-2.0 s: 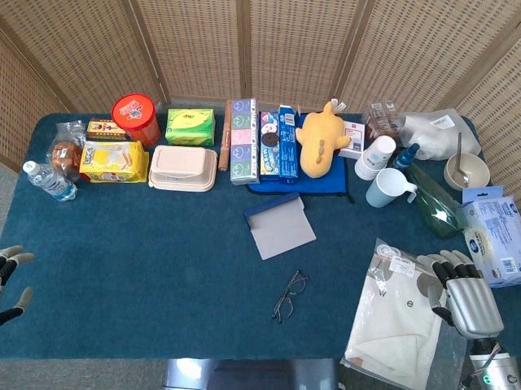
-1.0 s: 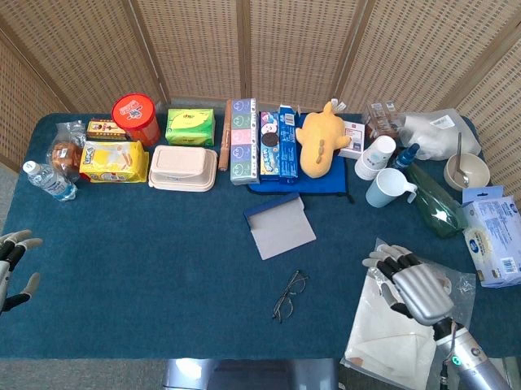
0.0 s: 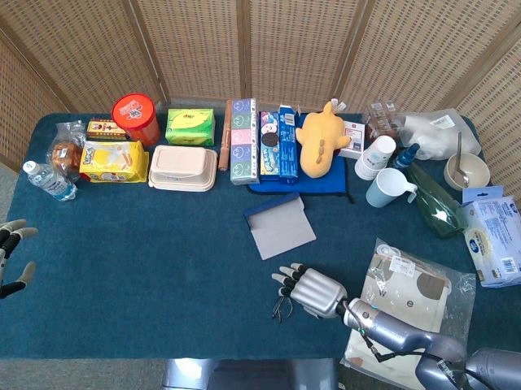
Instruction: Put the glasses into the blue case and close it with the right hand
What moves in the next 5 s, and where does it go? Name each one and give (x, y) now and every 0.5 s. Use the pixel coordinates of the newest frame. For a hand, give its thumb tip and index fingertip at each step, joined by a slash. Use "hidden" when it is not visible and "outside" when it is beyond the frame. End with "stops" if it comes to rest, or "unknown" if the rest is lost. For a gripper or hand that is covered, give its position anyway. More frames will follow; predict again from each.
left robot hand: (33, 263)/(37, 231) (27, 262)/(31, 230) (24, 263)/(27, 232) (22, 265)/(25, 232) (25, 263)/(28, 231) (29, 260)/(32, 228) (27, 260)/(30, 227) (22, 260)/(25, 227) (22, 259)/(24, 226) stops
right robot hand: (301, 303)/(281, 293) (293, 301)/(271, 285) (288, 301)/(266, 287) (292, 299)/(275, 286) (300, 298)/(289, 288) (305, 300)/(295, 290) (301, 302)/(292, 292) (298, 302)/(288, 292) (297, 303)/(286, 292) (295, 302)/(285, 292) (293, 300)/(282, 290)

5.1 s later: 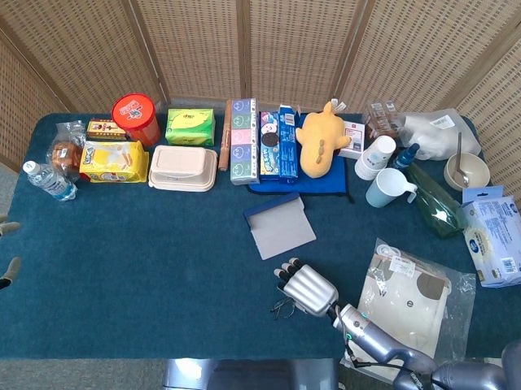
thin-framed glasses: (294, 301) (291, 298) (284, 291) (276, 272) (266, 250) (263, 233) (263, 224) (267, 220) (275, 216) (282, 212) (281, 214)
left robot hand: (18, 258)/(20, 225) (17, 258)/(18, 225) (15, 258)/(16, 226) (19, 256)/(20, 224) (17, 258)/(18, 226) (11, 260)/(12, 227) (7, 260)/(7, 227) stops
right robot hand: (293, 300)/(282, 290) (289, 298)/(279, 288) (282, 292)/(274, 284) (273, 274)/(268, 266) (265, 250)/(258, 242) (261, 234)/(253, 224) (260, 225)/(251, 216) (264, 219)/(255, 210) (273, 214)/(264, 206) (280, 210)/(272, 202) (280, 211)/(270, 202)

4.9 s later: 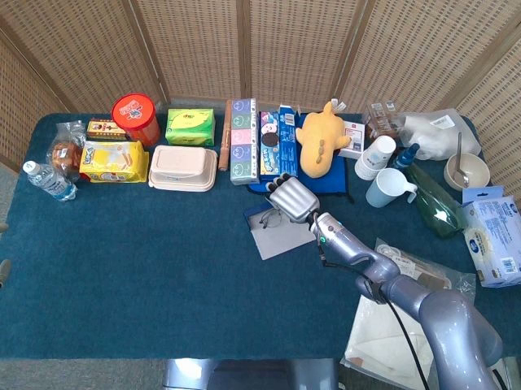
right robot hand: (281, 210)/(271, 202) (278, 211)/(267, 201) (285, 206)/(272, 190) (292, 206)/(280, 189) (298, 211)/(286, 196) (293, 214)/(275, 193) (285, 219)/(258, 191) (271, 219)/(249, 193) (266, 219)/(246, 193) (256, 220)/(235, 192) (257, 220)/(238, 192)

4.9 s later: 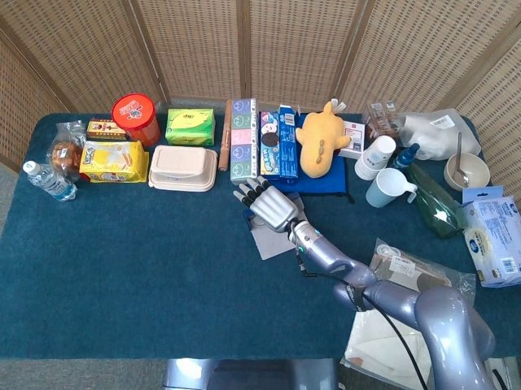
thin-framed glasses: (276, 219) (274, 219) (273, 217) (272, 215) (272, 215) (272, 215) (279, 220) (292, 237) (297, 258) (294, 277) (292, 296)
blue glasses case with grey lining: (279, 225) (279, 225) (279, 225) (279, 225) (279, 225) (279, 225) (284, 232) (296, 250) (299, 273) (297, 291) (295, 310)
left robot hand: outside outside outside outside outside (2, 271)/(0, 237) (10, 267)/(9, 233) (18, 267)/(18, 233) (20, 270)/(20, 235) (18, 274)/(17, 239) (18, 277)/(16, 242)
right robot hand: (254, 220)/(234, 193) (271, 218)/(250, 190) (272, 214)/(249, 187) (271, 214)/(244, 184) (274, 225)/(243, 198) (277, 228)/(250, 200) (283, 235)/(265, 205) (294, 253)/(282, 221) (300, 276)/(288, 241) (298, 295)/(284, 258) (297, 315)/(281, 277)

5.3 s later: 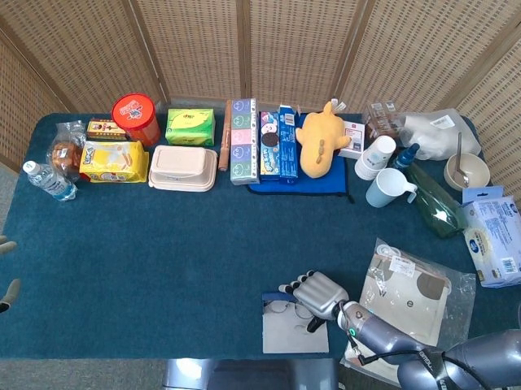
thin-framed glasses: (291, 308) (291, 321) stops
blue glasses case with grey lining: (295, 323) (296, 336) stops
left robot hand: (18, 280)/(16, 245) (18, 284)/(16, 249) (20, 281)/(19, 246) (23, 275)/(22, 240) (23, 271)/(22, 235) (17, 271)/(15, 234) (13, 272)/(10, 234) (11, 272)/(8, 235) (7, 271)/(3, 235) outside outside
right robot hand: (297, 327)/(280, 288) (300, 341)/(281, 301) (298, 329)/(270, 285) (297, 325)/(268, 282) (296, 329)/(268, 287) (295, 331)/(266, 289) (297, 325)/(267, 285) (297, 325)/(268, 285) (304, 336)/(273, 295) (309, 350)/(279, 307) (309, 362)/(282, 319)

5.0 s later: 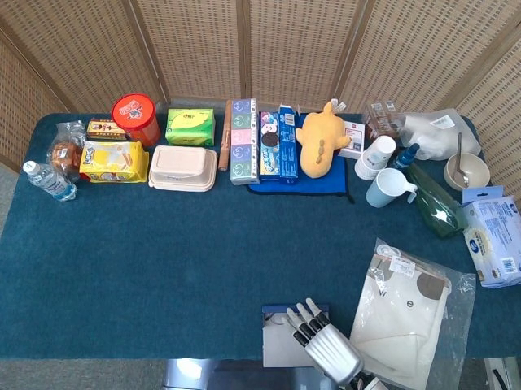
thin-framed glasses: (291, 319) (291, 319) (291, 319) (291, 319) (291, 319) (290, 312) (290, 304) (289, 297) (287, 295) (283, 294) (279, 292)
blue glasses case with grey lining: (296, 336) (296, 336) (296, 336) (296, 336) (296, 336) (293, 328) (294, 317) (295, 306) (293, 304) (288, 302) (284, 298)
right robot hand: (309, 362)/(282, 319) (316, 376)/(288, 324) (312, 374)/(286, 326) (309, 373)/(283, 327) (304, 370)/(274, 327) (300, 362)/(269, 320) (301, 343)/(271, 305) (305, 323)/(278, 289) (301, 323)/(279, 290) (295, 320)/(276, 288) (291, 316)/(273, 282)

